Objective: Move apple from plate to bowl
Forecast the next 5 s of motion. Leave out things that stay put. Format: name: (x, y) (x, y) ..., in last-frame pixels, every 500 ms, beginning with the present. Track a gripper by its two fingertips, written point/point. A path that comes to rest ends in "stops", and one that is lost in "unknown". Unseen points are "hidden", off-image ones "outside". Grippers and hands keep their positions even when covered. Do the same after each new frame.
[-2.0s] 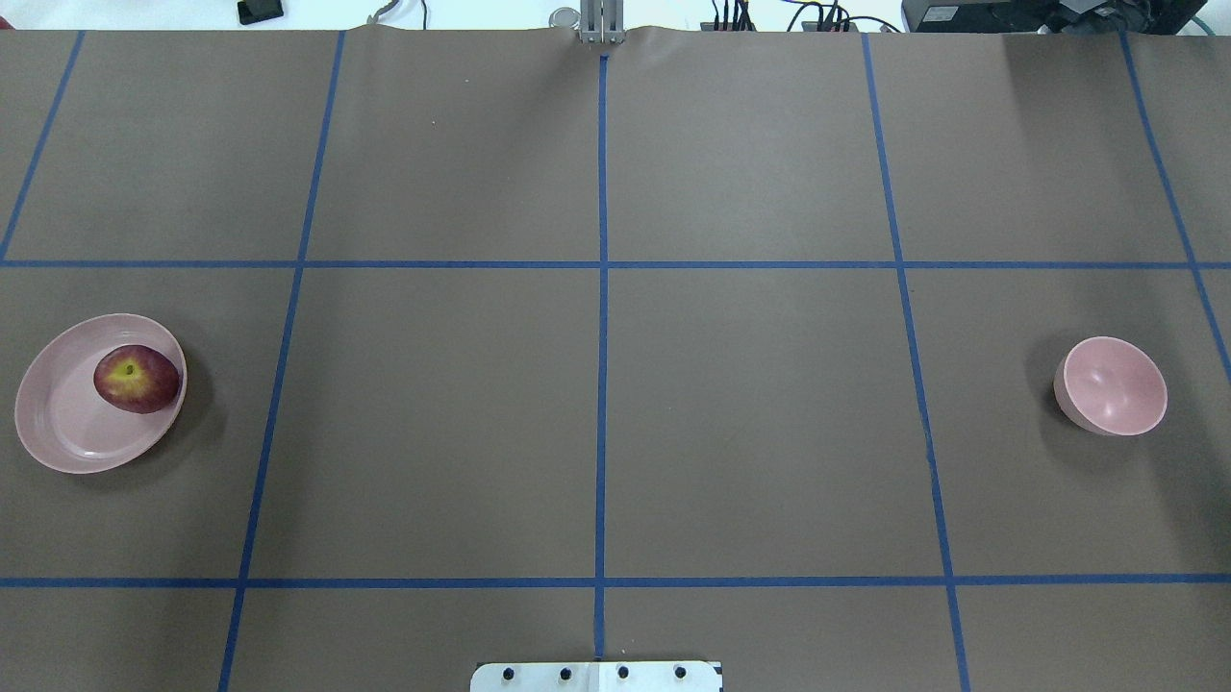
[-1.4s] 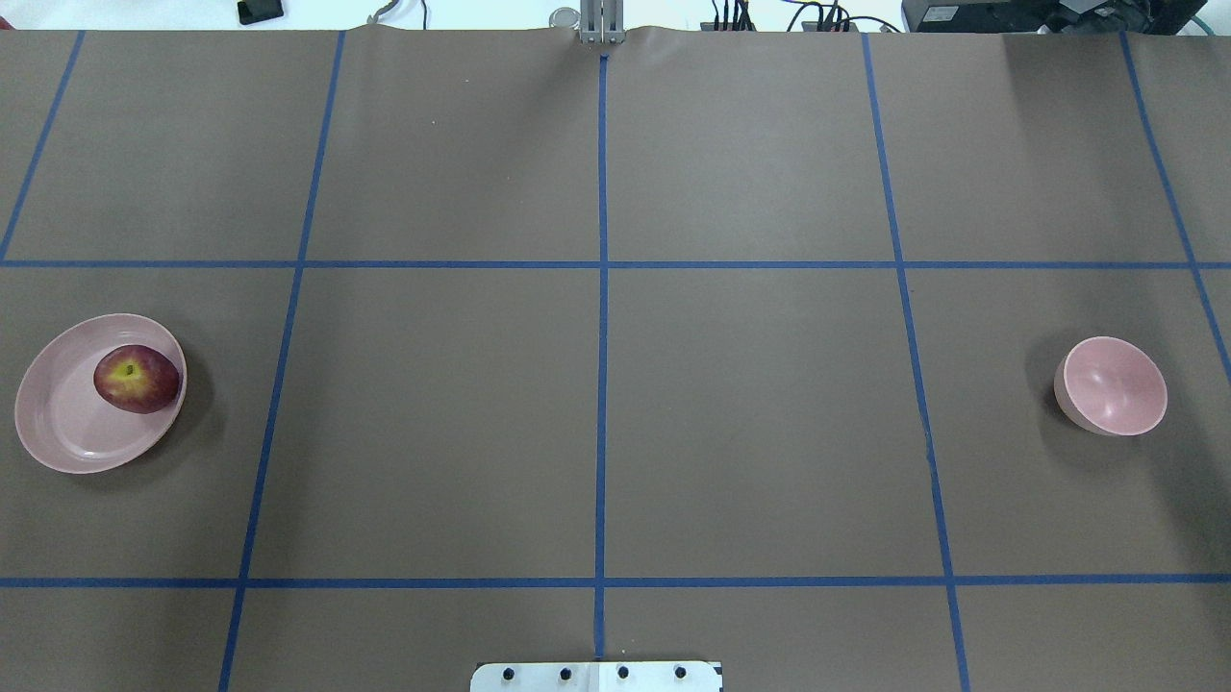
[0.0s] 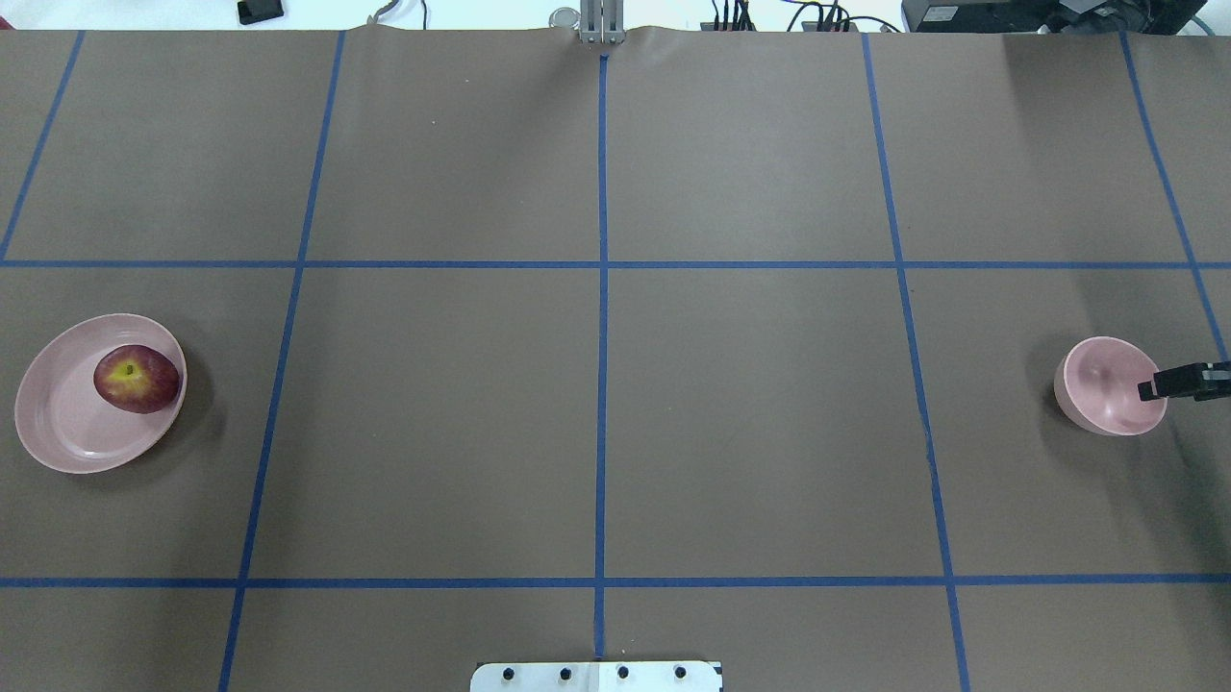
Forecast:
small pink bowl: (1110, 386) (1107, 391) (1058, 347) (915, 285) (733, 283) (625, 320) (594, 349) (595, 363) stops
robot's right gripper: (1139, 390)/(1194, 389) (1142, 391)/(1155, 391) (1099, 354)/(1101, 354) (978, 276)/(981, 277) (772, 296)/(775, 297) (656, 336)/(658, 337) (638, 366)/(640, 367) (640, 373)/(643, 374) (617, 361)/(661, 373) (641, 281)/(718, 303) (812, 198)/(891, 203)

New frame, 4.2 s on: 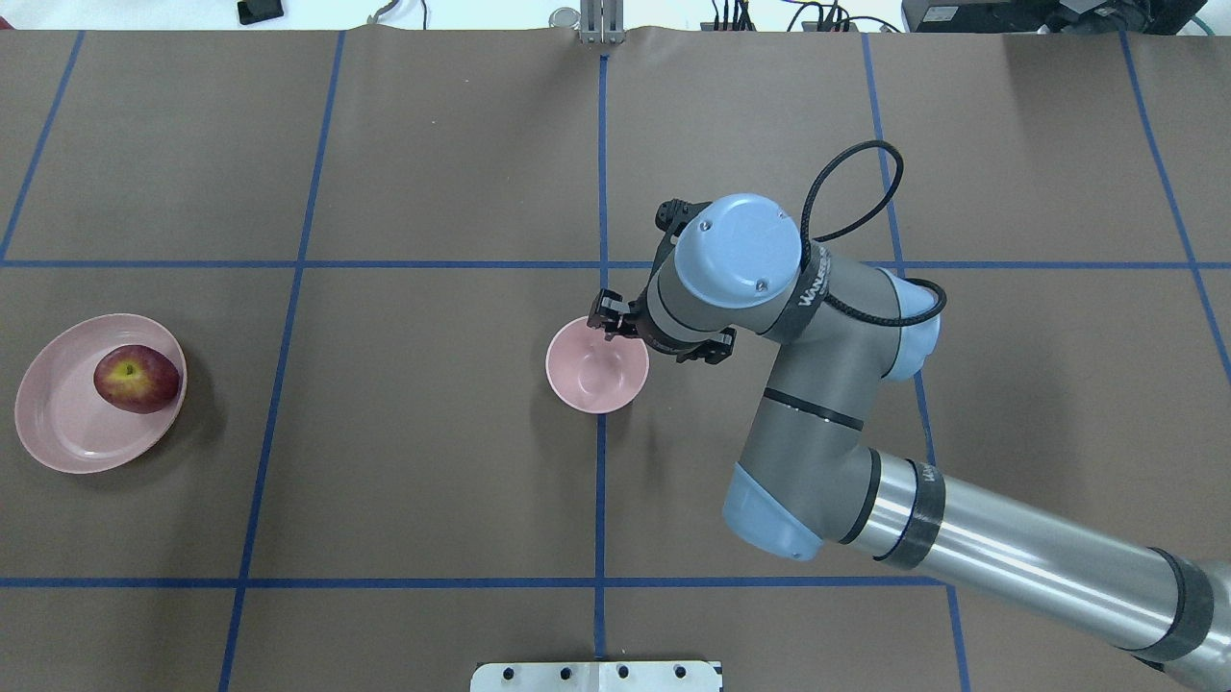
robot's left gripper: outside outside outside outside outside (47, 318)/(118, 329) (95, 344)/(165, 358) (104, 363)/(173, 379) (102, 371)/(170, 387) stops
robot's right gripper: (614, 331)/(676, 350) (701, 240)/(780, 257) (932, 175)/(1010, 172) (1180, 214)/outside outside outside stops

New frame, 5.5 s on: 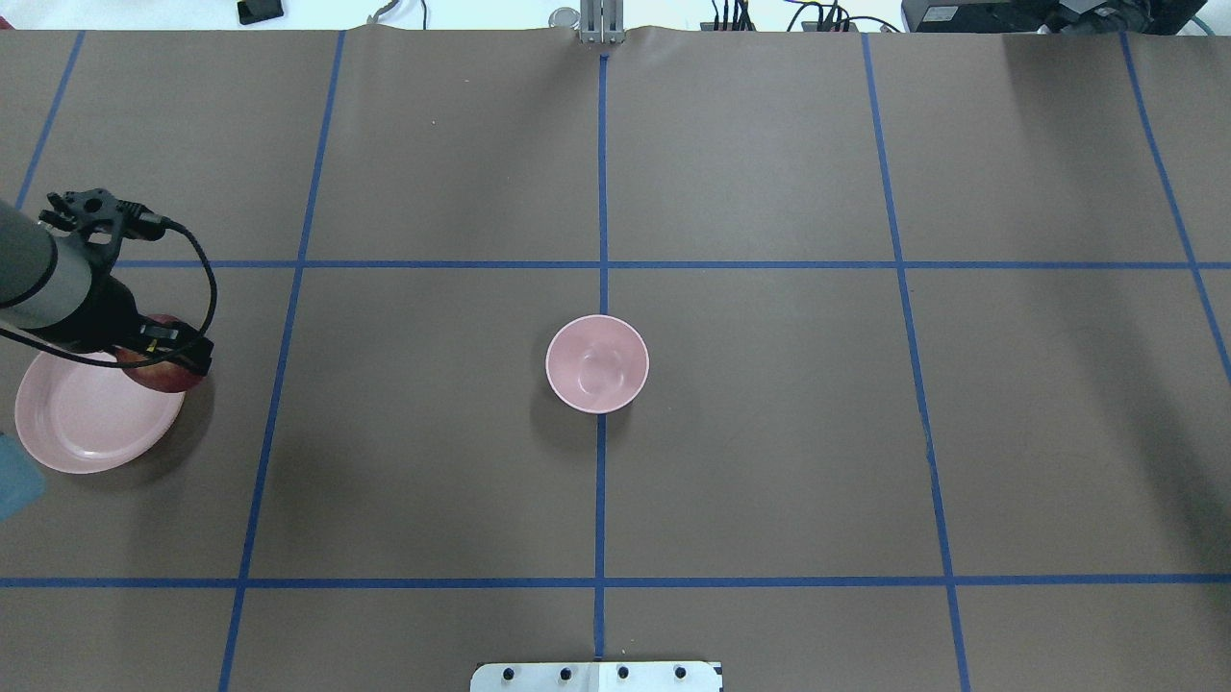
red apple: (162, 354) (363, 371) (509, 372) (565, 364) (602, 360) stops
robot's left gripper: (142, 356)/(207, 368) (333, 371)/(402, 373) (495, 372)/(562, 367) (561, 357)/(624, 350) (572, 368)/(635, 362) (572, 370)/(634, 365) (566, 359)/(640, 354) (515, 368)/(592, 366) (307, 351)/(388, 368) (47, 279)/(125, 311) outside

